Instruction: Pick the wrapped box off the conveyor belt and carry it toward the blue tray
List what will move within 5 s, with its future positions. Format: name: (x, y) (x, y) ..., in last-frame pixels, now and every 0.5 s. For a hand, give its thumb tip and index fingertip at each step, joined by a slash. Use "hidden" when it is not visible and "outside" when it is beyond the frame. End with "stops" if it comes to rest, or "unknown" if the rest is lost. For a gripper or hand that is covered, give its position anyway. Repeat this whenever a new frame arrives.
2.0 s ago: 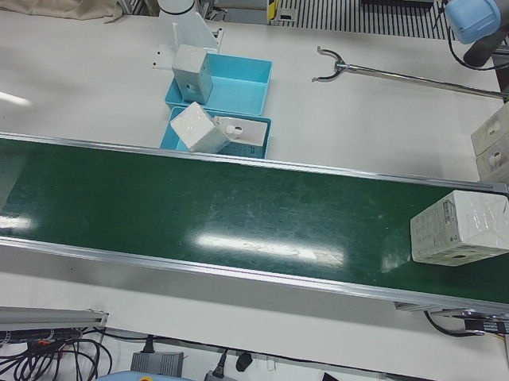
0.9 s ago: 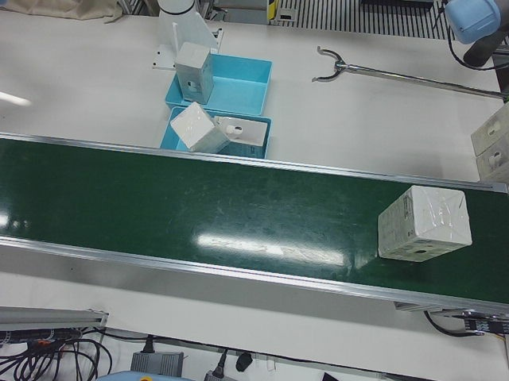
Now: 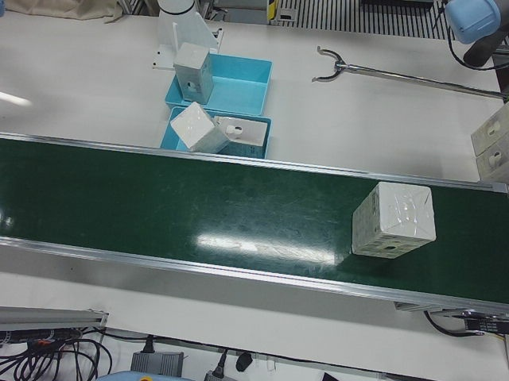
white wrapped box: (394, 220) (377, 218) (360, 216) (344, 214) (328, 212) (310, 209) (291, 207) (274, 205) (256, 203) (239, 201) (221, 199)

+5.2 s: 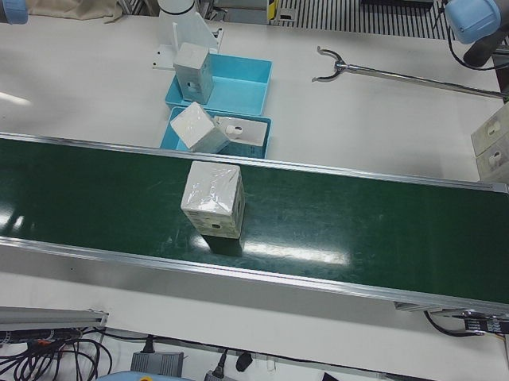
white wrapped box: (213, 198) (198, 197) (183, 195) (168, 193) (152, 192) (137, 190) (122, 188) (107, 187) (92, 185) (77, 183) (63, 181)

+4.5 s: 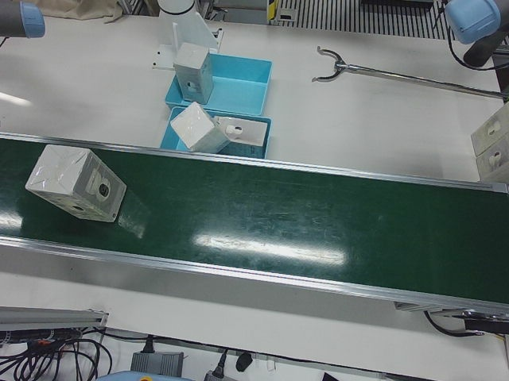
white wrapped box: (76, 183) (62, 181) (50, 179) (38, 178) (26, 175) (19, 170) (11, 165) (18, 142) (48, 86) (78, 31) (126, 26)
white wrapped box: (499, 160) (499, 160) (499, 160) (499, 160) (499, 160) (499, 160) (499, 160) (499, 160) hidden hidden (504, 237)
white five-fingered robot hand: outside (18, 133)/(0, 181) (20, 135)/(0, 185) (23, 136)/(0, 189) (25, 138)/(0, 192) (21, 137)/(3, 192) (17, 136)/(5, 192) (26, 116)/(19, 172) (57, 63)/(53, 117) (88, 10)/(88, 63) (133, 7)/(135, 57)

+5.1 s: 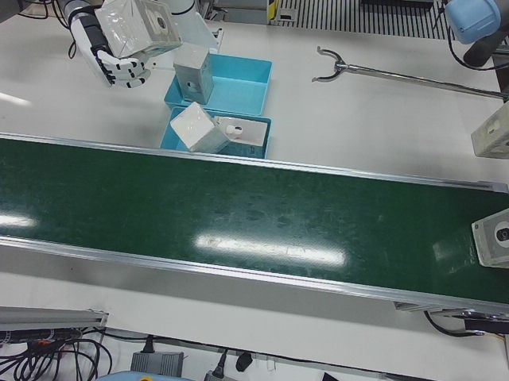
white wrapped box: (138, 25) (156, 52) (173, 78) (190, 102) (205, 124) (214, 137) stops
white wrapped box: (504, 237) (496, 233) (488, 229) (478, 226) (465, 224) (450, 222) (434, 220) (417, 218) (400, 216) (384, 214) (374, 213)
white wrapped box: (200, 129) (200, 129) (200, 129) (199, 132) (197, 137) stops
white five-fingered robot hand: (145, 6)/(146, 56) (151, 9)/(151, 61) (158, 11)/(155, 67) (149, 15)/(142, 73) (115, 22)/(100, 80) (95, 26)/(73, 85) outside outside outside outside outside

